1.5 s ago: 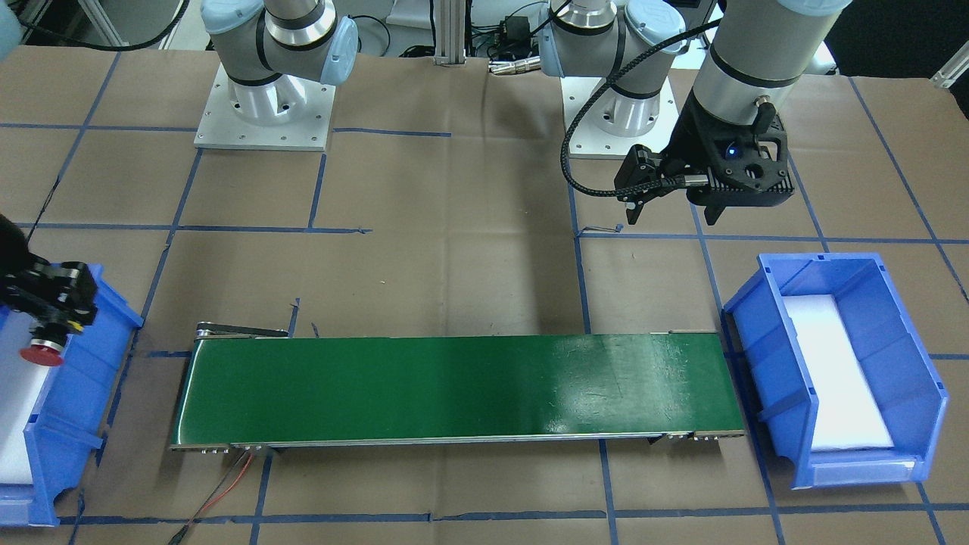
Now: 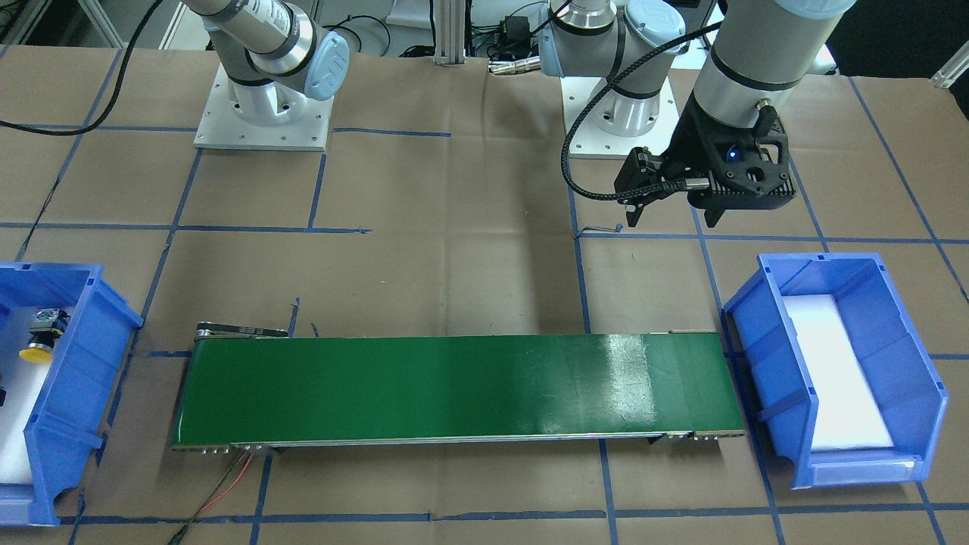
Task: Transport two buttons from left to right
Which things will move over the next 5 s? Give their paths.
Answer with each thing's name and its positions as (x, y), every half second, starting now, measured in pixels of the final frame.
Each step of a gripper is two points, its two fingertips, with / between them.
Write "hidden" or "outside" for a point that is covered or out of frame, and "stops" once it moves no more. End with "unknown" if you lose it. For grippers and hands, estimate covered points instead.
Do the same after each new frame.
robot's right gripper: outside (23, 397)/outside (30, 399)/outside (9, 395)/outside outside (102, 270)/(20, 275) (226, 199)/(150, 193) (264, 202)/(189, 197) stops

